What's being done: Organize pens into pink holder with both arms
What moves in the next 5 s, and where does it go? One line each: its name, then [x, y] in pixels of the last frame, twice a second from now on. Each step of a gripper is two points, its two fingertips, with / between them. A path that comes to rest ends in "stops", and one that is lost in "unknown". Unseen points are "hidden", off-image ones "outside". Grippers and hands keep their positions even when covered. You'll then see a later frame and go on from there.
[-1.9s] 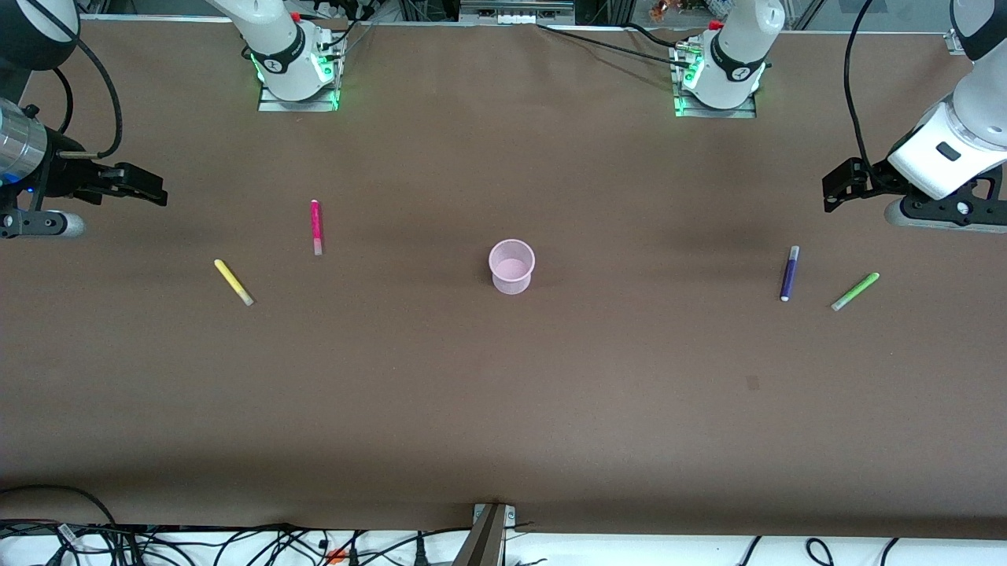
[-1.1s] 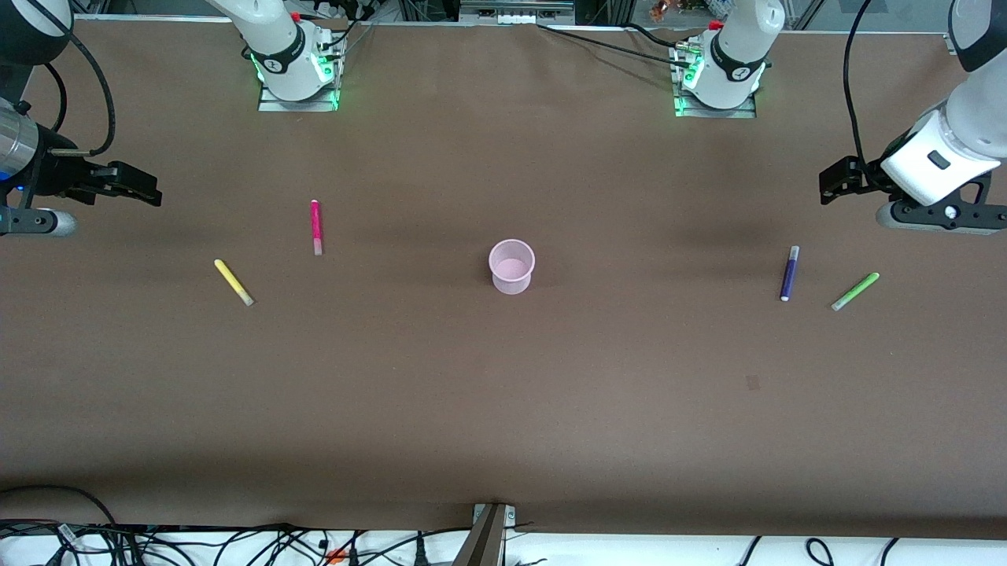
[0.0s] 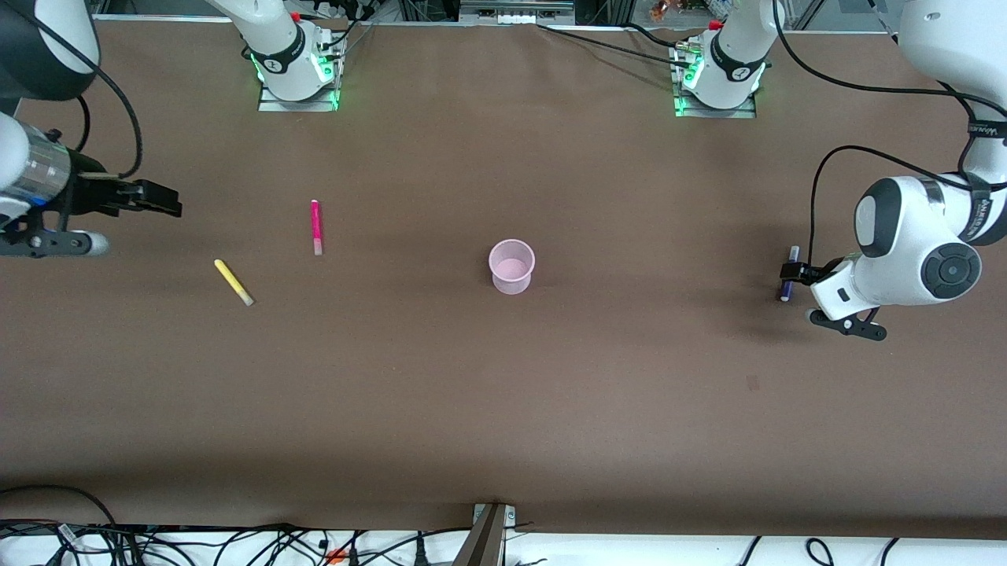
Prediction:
purple pen: [790, 274] [790, 274] [790, 274] [788, 272] [781, 269] [708, 263] [614, 247] [564, 253] [533, 267] [519, 269] [510, 260]
robot's left gripper: [786, 276]/[830, 288] [780, 289]/[821, 303] [777, 290]/[804, 301] [779, 290]/[792, 295] [780, 290]/[788, 294] [695, 281]/[702, 285] [602, 262]/[608, 267] [542, 264]/[546, 271] [512, 268]/[516, 276] [500, 271]/[504, 279] [489, 260]/[498, 281]
robot's right gripper: [122, 210]/[180, 212] [214, 223]/[265, 220] [261, 216]/[308, 210] [276, 208]/[319, 203] [298, 207]/[337, 198] [300, 209]/[332, 197] [295, 209]/[322, 200] [299, 207]/[322, 200] [307, 206]/[316, 203] [313, 210]/[320, 208] [303, 210]/[311, 206]

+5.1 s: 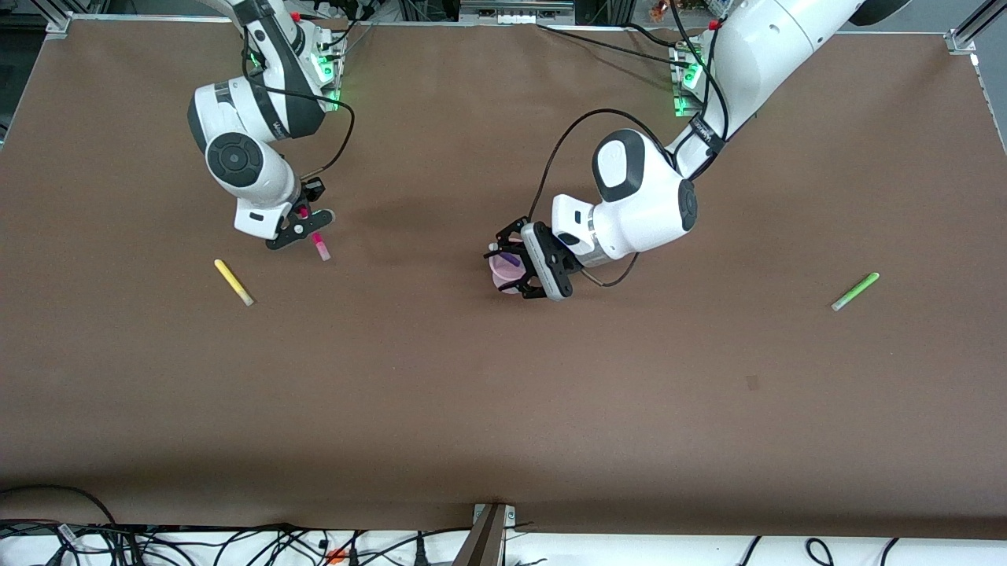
pink pen: [315, 234] [322, 234] [398, 224] [463, 242] [496, 256] [502, 254] stops
robot's left gripper: [488, 258]/[500, 285] [536, 253]/[553, 299] [650, 242]/[660, 290] [739, 207]/[763, 248] [798, 198]/[853, 230] [844, 221]/[916, 228] [847, 211]/[912, 211] [843, 212]/[908, 212] stops
robot's right gripper: [297, 210]/[304, 206] [294, 207]/[302, 202] [360, 200]/[367, 194] [423, 227]/[428, 221] [457, 243]/[461, 236] stops

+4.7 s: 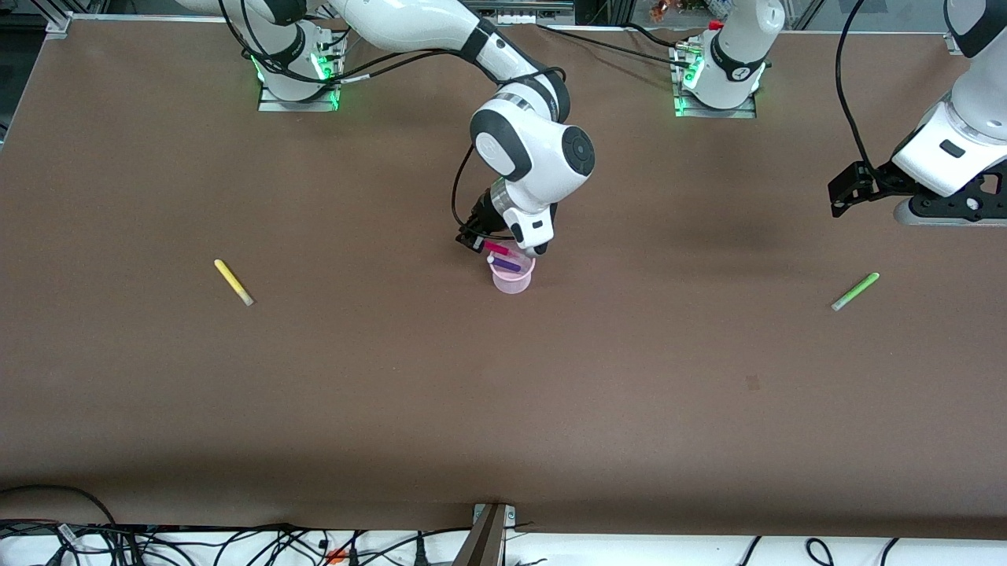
robot's right gripper: [460, 241]/[462, 234] [460, 241]/[463, 234] [458, 245]/[464, 229] [449, 250]/[464, 213] [332, 200]/[373, 163] [140, 179]/[202, 149] [113, 193]/[170, 165] [110, 177]/[169, 161] [88, 177]/[148, 166] [55, 182]/[117, 169] [62, 191]/[121, 184]

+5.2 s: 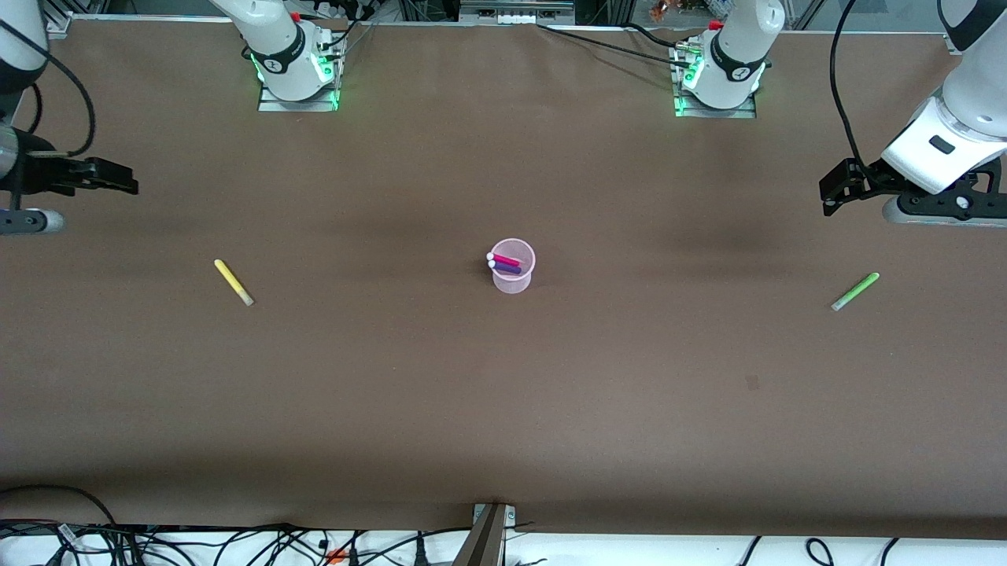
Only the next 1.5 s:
robot's right gripper: [80, 189]/[138, 189] [113, 195]/[169, 199] [121, 192]/[177, 195] unknown

